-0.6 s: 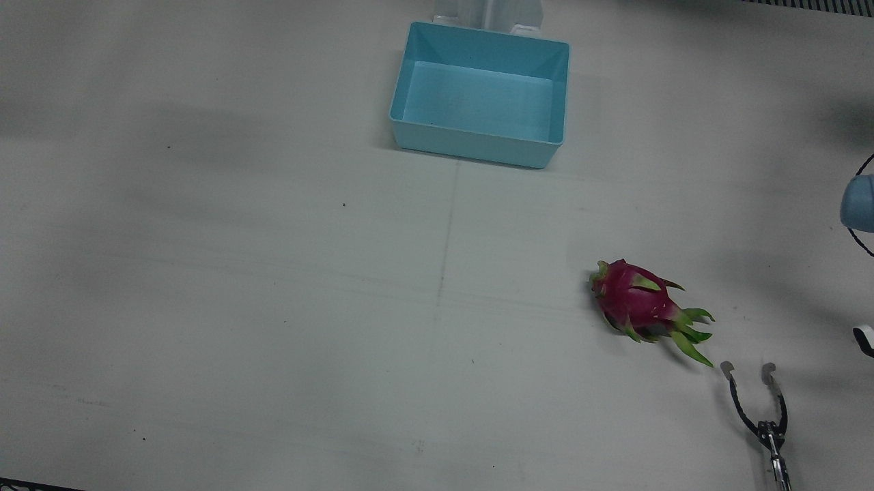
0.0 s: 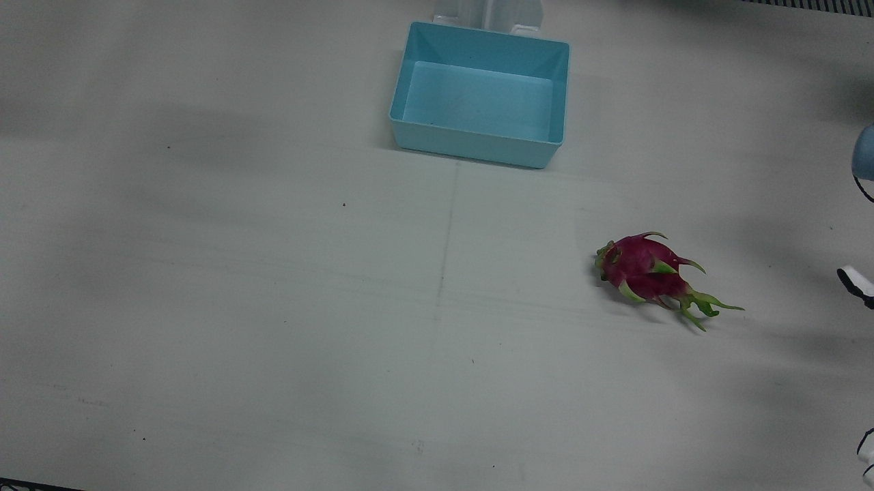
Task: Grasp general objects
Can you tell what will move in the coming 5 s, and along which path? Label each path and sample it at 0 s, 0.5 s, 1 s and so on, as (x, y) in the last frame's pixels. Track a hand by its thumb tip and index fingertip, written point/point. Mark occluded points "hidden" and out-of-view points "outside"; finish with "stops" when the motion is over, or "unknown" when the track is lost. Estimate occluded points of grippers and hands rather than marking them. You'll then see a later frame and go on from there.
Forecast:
pink dragon fruit: (650, 273) (655, 257) (661, 240) (658, 241) (658, 242) (658, 242) (658, 243) (658, 243) (658, 242) (658, 241) (654, 236)
white five-fingered robot hand: (840, 270)/(859, 450) (832, 238)/(848, 394) (824, 207)/(837, 338) (838, 190)/(849, 318) (804, 196)/(803, 313) (768, 202)/(755, 308) (731, 201)/(710, 303) (702, 198)/(679, 297) (688, 202)/(671, 287) (675, 205)/(663, 277) (676, 205)/(667, 265)

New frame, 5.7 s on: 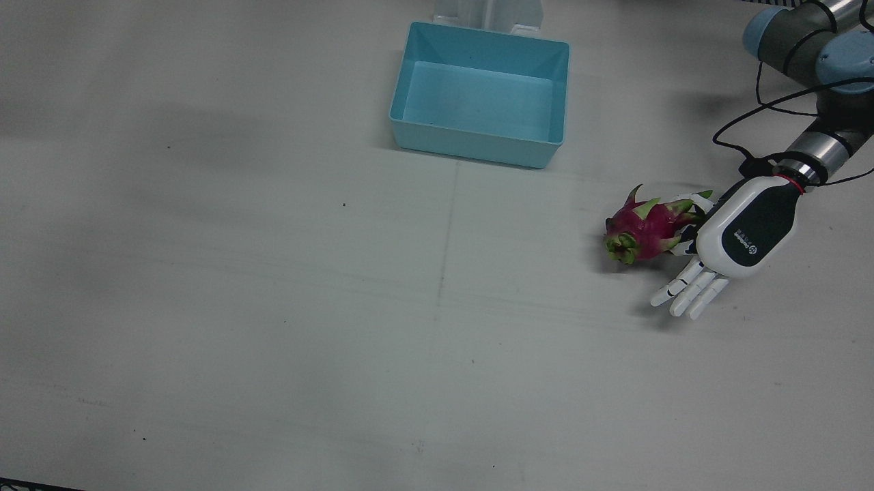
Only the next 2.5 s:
pink dragon fruit: (649, 228) (603, 178) (557, 127) (524, 84) (510, 54) (498, 29)
white five-fingered robot hand: (680, 203)/(675, 248) (641, 158)/(628, 202) (601, 113)/(581, 156) (570, 75)/(545, 116) (555, 48)/(526, 88) (541, 25)/(509, 63)

